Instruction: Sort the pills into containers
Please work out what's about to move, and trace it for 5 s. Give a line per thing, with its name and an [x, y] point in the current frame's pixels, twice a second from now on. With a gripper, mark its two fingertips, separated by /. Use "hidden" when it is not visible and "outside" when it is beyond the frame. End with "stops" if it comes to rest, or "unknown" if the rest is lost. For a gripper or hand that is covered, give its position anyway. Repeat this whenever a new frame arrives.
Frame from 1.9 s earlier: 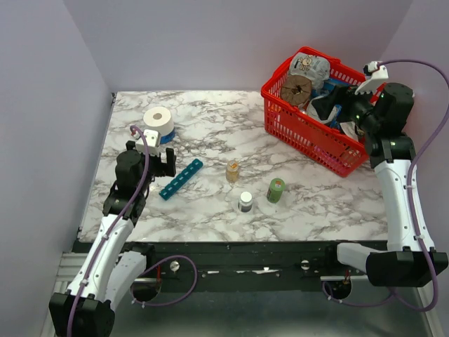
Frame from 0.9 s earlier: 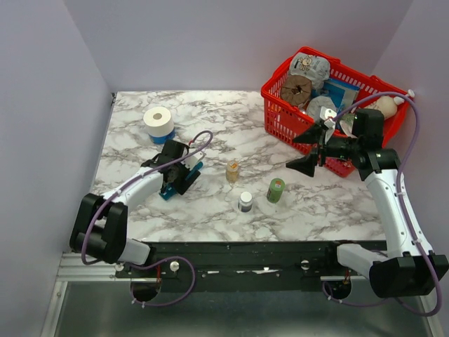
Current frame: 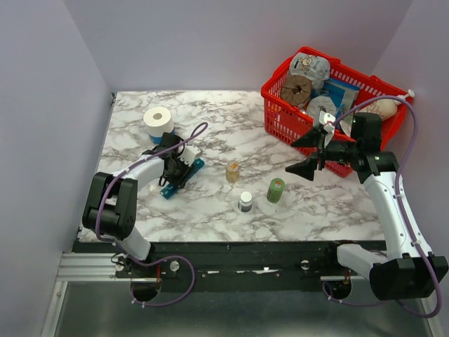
teal weekly pill organizer: [182, 178] [199, 177] [219, 176] [226, 180] [223, 181] [220, 181] [216, 184] [217, 184] [219, 184] [207, 182] [197, 187]
robot's left gripper: [178, 180]/[184, 185] [192, 173]/[198, 179] [215, 177]/[220, 186] [221, 182]/[225, 191] [219, 182]/[223, 191] [214, 181]/[219, 190] [209, 180]/[214, 190] [210, 180]/[214, 190] [213, 179]/[217, 189] [201, 179]/[206, 188] [190, 183]/[195, 191]
robot's right gripper: [286, 168]/[292, 145] [281, 179]/[276, 151] [256, 186]/[245, 159] [250, 179]/[243, 157] [247, 172]/[244, 161] [245, 175]/[241, 164] [238, 173]/[237, 165] [232, 162]/[233, 156] [232, 156]/[235, 149] [243, 142]/[247, 121] [251, 172]/[252, 150]

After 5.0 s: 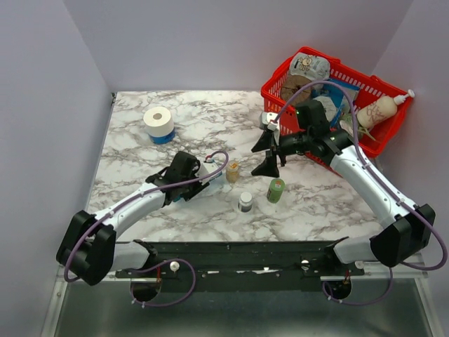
clear bottle of yellow pills: [232, 172] [232, 172] [232, 172] [232, 172] [232, 172] [233, 171] [236, 163] [235, 168] [233, 171] [237, 181] [238, 180]
small amber bottle cap: [233, 165] [233, 165] [233, 165] hidden hidden hidden [243, 151] [242, 159] [240, 162] [246, 173] [246, 173]
robot's left gripper: [190, 183]/[195, 191] [184, 180]/[197, 197] [164, 156]/[187, 169] [154, 160]/[178, 170] [145, 159]/[171, 166] [146, 159]/[172, 166] [182, 162]/[202, 178] [226, 161]/[236, 185] [231, 164]/[239, 183] [237, 177]/[241, 191] [237, 178]/[241, 192]
robot's right gripper: [251, 173]/[252, 151] [256, 191]/[251, 166] [253, 210]/[242, 185] [229, 173]/[229, 151] [228, 173]/[231, 155] [229, 171]/[232, 159] [235, 162]/[237, 155] [240, 166]/[241, 157] [238, 169]/[238, 161] [245, 180]/[242, 170] [250, 188]/[242, 160]

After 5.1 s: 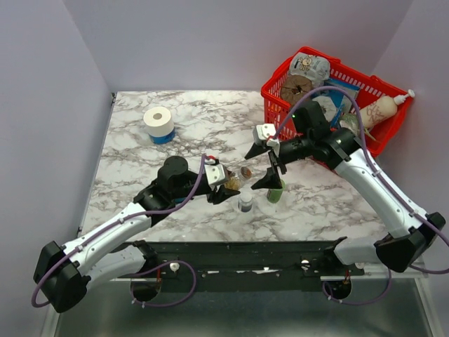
clear bottle of yellow pills: [238, 179] [238, 174] [239, 169] [239, 172] [239, 178] [237, 177] [233, 171] [237, 177] [236, 181] [233, 177] [232, 176]
small amber bottle cap: [246, 172] [246, 167] [246, 161] [247, 163] [248, 171] [244, 170] [240, 162] [244, 169] [243, 173] [240, 167] [239, 166]
robot's left gripper: [237, 177]/[241, 191] [236, 174]/[240, 187] [238, 166]/[244, 179] [238, 166]/[244, 179] [241, 180]/[243, 194] [234, 176]/[238, 189] [233, 170]/[239, 183] [235, 175]/[240, 188] [234, 181]/[238, 194] [232, 176]/[237, 189] [231, 174]/[237, 187]
robot's right gripper: [251, 187]/[245, 159] [255, 175]/[258, 150] [244, 172]/[249, 157] [242, 163]/[244, 158] [248, 182]/[244, 171] [246, 178]/[246, 155] [236, 171]/[241, 161] [242, 177]/[240, 167] [246, 184]/[238, 159] [238, 174]/[243, 157] [234, 172]/[237, 165]

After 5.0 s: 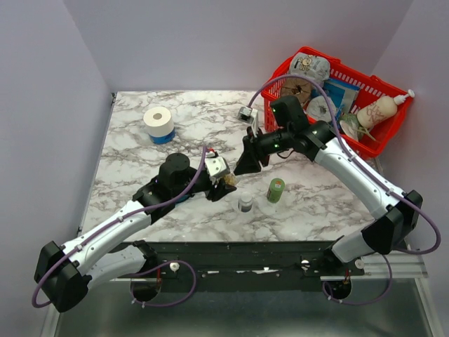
clear bottle of yellow pills: [232, 176] [232, 178] [235, 182] [232, 178] [230, 175] [229, 177] [230, 181] [233, 185] [233, 184] [232, 182] [232, 179]
small amber bottle cap: [239, 166] [240, 170] [242, 175] [239, 169] [237, 165] [237, 167] [240, 174] [241, 179] [241, 177] [241, 176] [240, 170]
robot's left gripper: [231, 174]/[237, 187] [233, 177]/[237, 191] [233, 180]/[237, 194] [231, 177]/[236, 190] [230, 173]/[235, 186] [229, 172]/[234, 187] [231, 180]/[234, 194] [232, 184]/[235, 198] [232, 185]/[235, 199] [230, 184]/[234, 198] [230, 176]/[235, 190]
robot's right gripper: [234, 172]/[237, 165] [240, 179]/[234, 167] [244, 189]/[234, 165] [236, 181]/[239, 161] [232, 172]/[234, 164] [236, 175]/[231, 163] [240, 183]/[234, 171] [246, 192]/[235, 166] [253, 191]/[244, 162] [259, 186]/[257, 157] [243, 177]/[244, 160]

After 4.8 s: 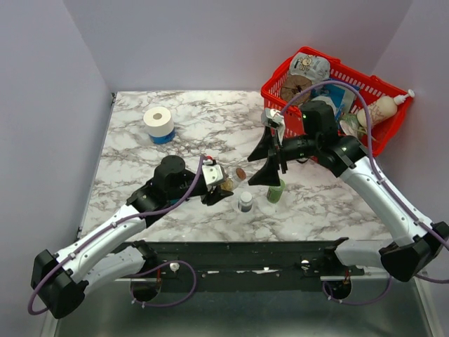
clear bottle of yellow pills: [232, 180] [232, 176] [229, 173] [227, 184] [223, 187] [215, 185] [214, 184] [218, 186] [218, 185] [214, 177] [210, 179]
small amber bottle cap: [241, 173] [240, 165] [237, 162] [242, 168] [248, 154] hidden hidden [255, 166] stops
robot's left gripper: [230, 178]/[234, 192] [231, 173]/[236, 187] [229, 170]/[234, 184] [224, 178]/[228, 192] [222, 186]/[226, 200] [208, 179]/[214, 192] [205, 182]/[211, 194] [207, 183]/[212, 195] [209, 182]/[214, 194] [208, 178]/[214, 190] [200, 175]/[208, 185]
robot's right gripper: [248, 181]/[248, 160] [236, 175]/[240, 163] [235, 170]/[234, 162] [238, 177]/[232, 166] [240, 165]/[238, 154] [252, 160]/[257, 154] [249, 170]/[258, 160] [251, 155]/[257, 140] [263, 160]/[267, 141] [268, 160]/[273, 142] [274, 163]/[279, 144]

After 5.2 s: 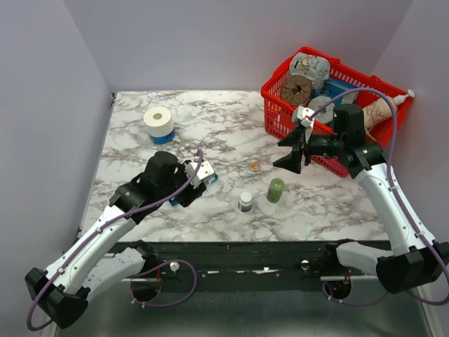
robot's left gripper: [195, 181]/[202, 193] [194, 179]/[202, 191] [191, 182]/[197, 194] [189, 174]/[194, 186] [193, 170]/[197, 181] [195, 170]/[198, 182] [195, 172]/[198, 183] [196, 171]/[198, 183] [196, 170]/[198, 182] [195, 171]/[198, 183] [194, 173]/[196, 185]
robot's right gripper: [274, 163]/[279, 144] [273, 166]/[277, 147] [273, 166]/[276, 148] [271, 171]/[275, 154] stops

